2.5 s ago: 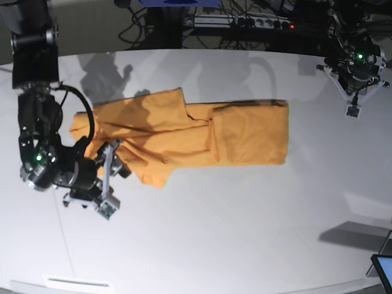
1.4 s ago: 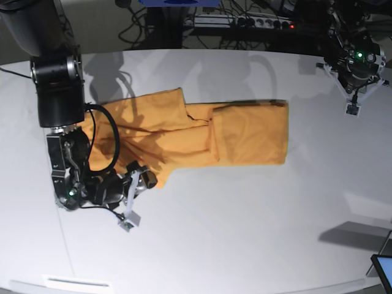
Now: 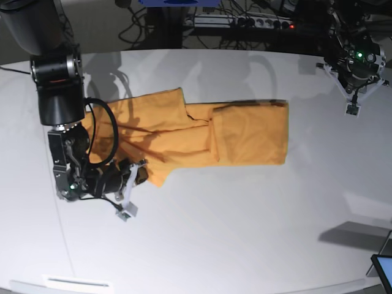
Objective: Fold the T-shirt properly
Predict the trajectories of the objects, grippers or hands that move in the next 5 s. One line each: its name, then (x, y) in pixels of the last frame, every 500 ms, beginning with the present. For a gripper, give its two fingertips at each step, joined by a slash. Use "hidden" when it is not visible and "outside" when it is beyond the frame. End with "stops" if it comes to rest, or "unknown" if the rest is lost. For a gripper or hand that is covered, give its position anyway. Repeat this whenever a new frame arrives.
robot's left gripper: (343, 83)/(343, 83) (343, 83)/(343, 83) (343, 84)/(343, 84) (343, 84)/(343, 84) (343, 84)/(343, 84) (331, 81)/(331, 81) (327, 85)/(327, 85) (327, 85)/(327, 85) (327, 85)/(327, 85) (327, 82)/(327, 82) (329, 81)/(328, 81)
robot's right gripper: (144, 177)/(143, 177) (145, 188)/(144, 188) (139, 178)/(138, 178) (140, 168)/(140, 169) (159, 146)/(158, 147) (162, 124)/(161, 125) (169, 118)/(155, 131) (138, 154)/(120, 159) (74, 150)/(58, 150) (83, 142)/(72, 141) (80, 141)/(68, 140)

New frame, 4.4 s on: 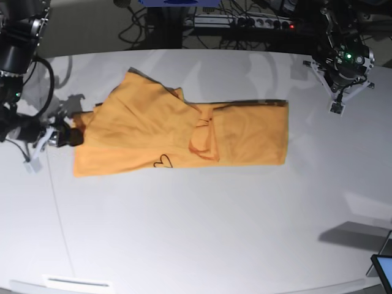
orange T-shirt: (175, 130) (175, 130) (175, 130) (175, 130) (175, 130) (176, 130) (176, 130) (176, 130) (173, 132) (160, 132) (143, 132)
robot's right gripper: (80, 141)/(67, 141) (83, 142)/(72, 141) (79, 142)/(65, 141) (84, 147)/(70, 142) (93, 146)/(81, 141) (98, 141)/(86, 138) (117, 142)/(106, 138) (114, 135)/(113, 135) (110, 143)/(109, 142) (94, 140)/(93, 139) (72, 139)/(71, 138)

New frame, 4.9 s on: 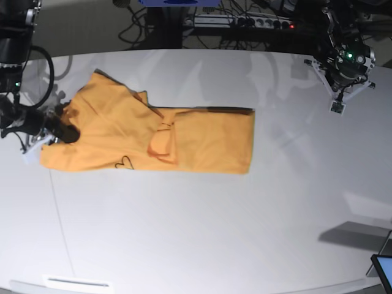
orange T-shirt: (144, 132) (138, 134) (140, 132) (145, 130) (144, 131) (143, 134) (157, 138) (165, 137) (170, 137) (177, 137) (181, 137)
robot's right gripper: (75, 138)/(74, 137) (70, 147)/(69, 146) (71, 148)/(70, 147) (79, 134)/(77, 133) (83, 136)/(81, 135) (76, 145)/(74, 144) (96, 146)/(94, 145) (122, 142)/(120, 142) (133, 142)/(130, 142) (150, 143)/(148, 143) (162, 146)/(159, 146)

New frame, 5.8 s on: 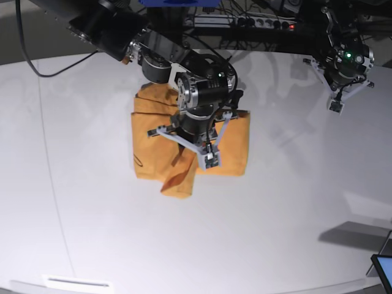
orange T-shirt: (187, 138) (189, 140) (190, 138) (192, 138) (193, 139) (194, 138) (194, 136) (196, 135) stops
robot's left gripper: (328, 81)/(327, 81) (328, 81)/(327, 81) (327, 81)/(327, 81) (327, 81)/(327, 81) (314, 82)/(314, 82) (314, 82)/(314, 82) (314, 82)/(314, 82) (314, 82)/(314, 82) (314, 82)/(314, 82) (322, 79)/(322, 79) (322, 80)/(322, 80)
robot's right gripper: (188, 149)/(185, 150) (191, 153)/(189, 154) (198, 146)/(195, 147) (203, 147)/(201, 148) (205, 152)/(203, 153) (214, 146)/(212, 147) (214, 138)/(212, 139) (223, 144)/(221, 145) (217, 142)/(215, 143) (219, 143)/(213, 147) (226, 154)/(220, 157)

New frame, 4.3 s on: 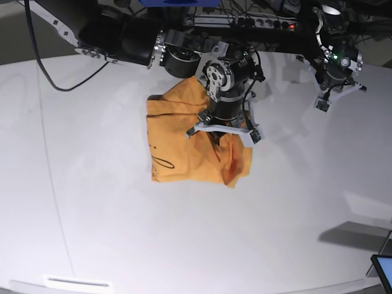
robot's left gripper: (322, 80)/(322, 80) (322, 80)/(322, 80) (322, 80)/(321, 80) (322, 79)/(321, 79) (322, 80)/(322, 80) (322, 80)/(322, 80) (322, 80)/(322, 80) (320, 80)/(320, 80) (273, 130)/(272, 129) (266, 176)/(266, 176) (236, 175)/(236, 175)
robot's right gripper: (217, 142)/(214, 144) (219, 155)/(213, 159) (228, 148)/(222, 152) (227, 147)/(221, 151) (238, 141)/(209, 162) (268, 126)/(233, 151) (268, 164)/(219, 182) (242, 156)/(241, 156) (182, 174)/(182, 174) (172, 158)/(172, 158) (172, 152)/(171, 152)

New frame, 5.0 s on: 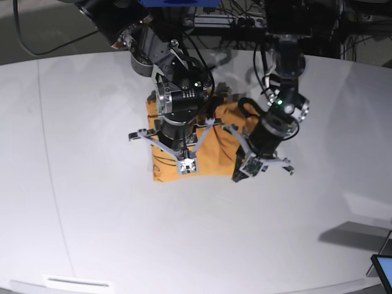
robot's left gripper: (236, 175)/(236, 175) (233, 163)/(233, 163) (241, 194)/(241, 194) (280, 147)/(280, 147) (281, 95)/(281, 95) (254, 2)/(254, 2) outside outside outside outside outside
robot's right gripper: (172, 152)/(171, 152) (178, 131)/(177, 131) (157, 166)/(157, 166) (105, 142)/(105, 142) (63, 83)/(63, 83) outside outside (90, 22)/(90, 22) (97, 19)/(97, 19) (92, 19)/(92, 19) (86, 21)/(86, 21)

